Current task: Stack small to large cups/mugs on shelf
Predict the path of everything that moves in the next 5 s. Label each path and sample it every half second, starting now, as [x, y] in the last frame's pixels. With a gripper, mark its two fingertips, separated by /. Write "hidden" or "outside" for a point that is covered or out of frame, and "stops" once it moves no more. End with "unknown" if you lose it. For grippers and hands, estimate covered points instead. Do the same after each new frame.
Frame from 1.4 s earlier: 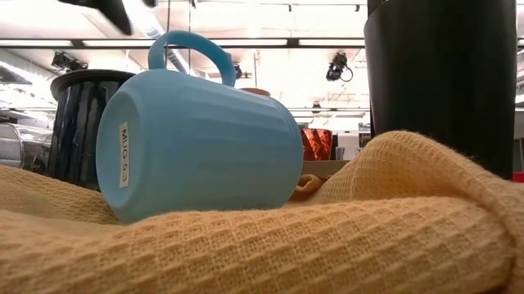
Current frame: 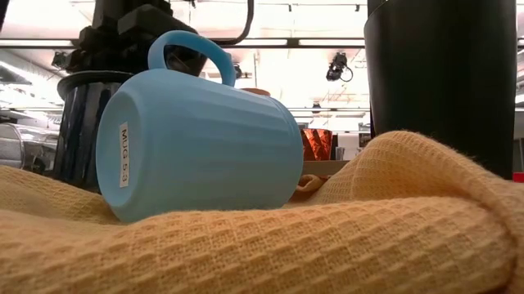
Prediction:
dark enamel mug: [106, 136] [112, 136] [158, 72] [225, 80] [267, 79] [268, 77] [264, 85] [283, 89] [299, 96] [297, 110] [295, 116]
robot's left gripper: [105, 143]/[115, 143] [114, 115]/[116, 115] [141, 77]/[144, 75] [220, 76]/[223, 74] [250, 80]/[252, 78] [245, 87]/[246, 85] [264, 66]/[265, 65] [297, 69]/[298, 68] [295, 88]/[295, 87] [298, 99]/[298, 99] [297, 103]/[296, 102]

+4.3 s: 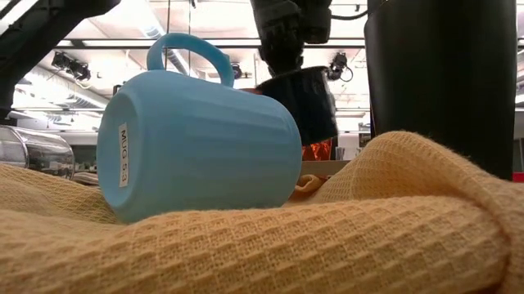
dark enamel mug: [297, 108] [296, 114] [294, 119] [293, 124] [292, 128] [294, 130] stops
robot's left gripper: [296, 98]/[296, 97] [296, 102]/[296, 101] [297, 115]/[297, 114] [296, 116]/[296, 116] [295, 119]/[295, 118] [300, 118]/[300, 116] [302, 118]/[301, 116] [301, 115]/[300, 112] [322, 72]/[323, 66] outside outside
robot's right gripper: outside outside outside outside outside outside outside outside outside/[436, 3] [404, 49]/[406, 55] [373, 103]/[379, 108]

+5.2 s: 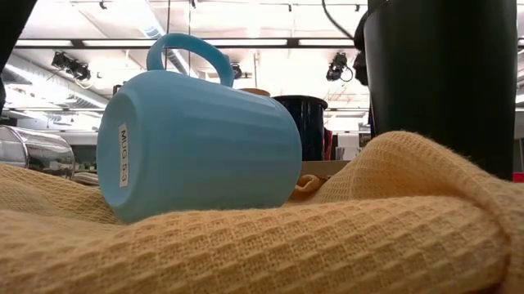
clear glass mug: [355, 155] [355, 155] [355, 155] [354, 155] [362, 144] [377, 127] [377, 125] [370, 119] [376, 118] [372, 119] [371, 123]
robot's right gripper: [371, 119]/[377, 123] [361, 136]/[370, 141] [353, 150]/[361, 154] [356, 157]/[357, 158] [370, 140]/[371, 140] [374, 112]/[374, 112] [368, 116]/[368, 116] [360, 105]/[360, 105] [360, 99]/[360, 99] [346, 94]/[346, 94] [349, 107]/[349, 107]

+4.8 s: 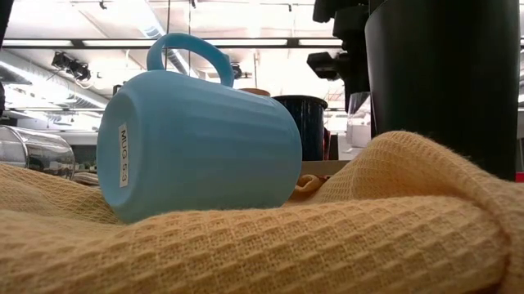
clear glass mug: [373, 124] [369, 122] [366, 123] [363, 124] [366, 124] [363, 127] stops
robot's right gripper: [349, 106]/[349, 106] [346, 104]/[346, 104] [347, 101]/[345, 101] [351, 100]/[343, 100] [352, 93]/[342, 93] [347, 94]/[336, 94] [336, 89]/[325, 88] [307, 74]/[305, 75] [314, 70]/[313, 72] outside outside

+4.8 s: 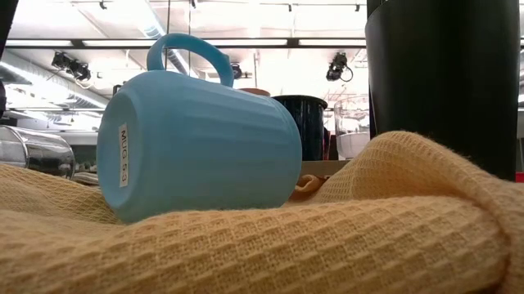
tall black cup: [444, 91] [444, 91] [444, 91] [444, 91] [444, 91] [444, 91] [444, 91] [447, 91] [444, 91] [469, 77] [488, 65]
robot's left gripper: outside outside outside outside outside outside outside [358, 29]/outside [354, 52]/[399, 26] [375, 58]/[378, 56] outside

